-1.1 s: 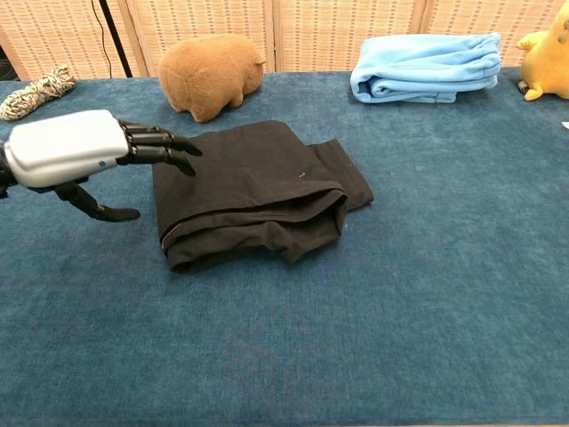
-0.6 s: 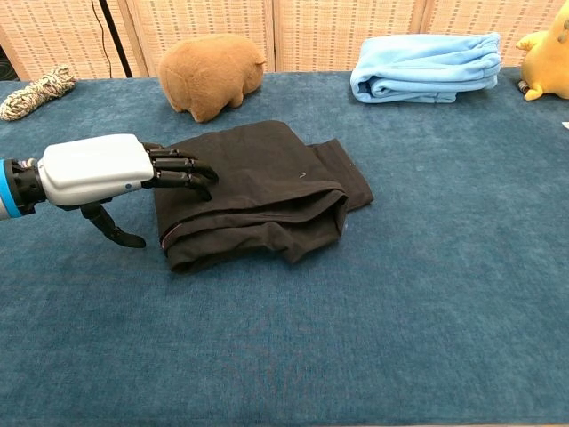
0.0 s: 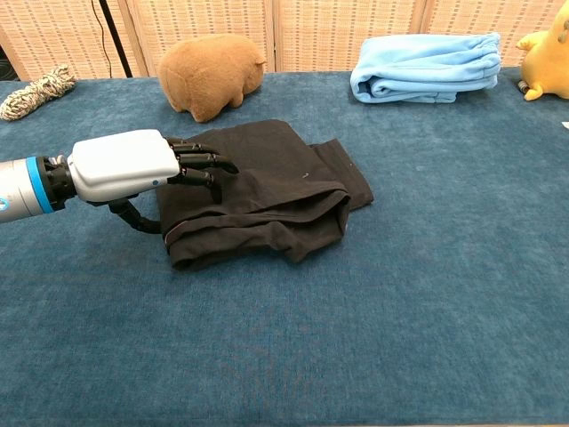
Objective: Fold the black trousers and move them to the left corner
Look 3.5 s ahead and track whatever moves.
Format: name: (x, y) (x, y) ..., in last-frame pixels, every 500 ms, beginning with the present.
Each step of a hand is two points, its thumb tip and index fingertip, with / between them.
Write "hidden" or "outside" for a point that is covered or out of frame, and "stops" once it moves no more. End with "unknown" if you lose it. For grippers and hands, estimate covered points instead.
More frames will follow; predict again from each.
black trousers: (255, 193) (260, 191) (266, 189) (246, 184) (157, 184) (66, 210) (40, 239) (38, 252)
white and black robot hand: (166, 229)/(219, 202) (174, 224)/(226, 202) (188, 211)/(220, 198) (164, 196)/(198, 183) (66, 187)/(105, 172) outside outside outside

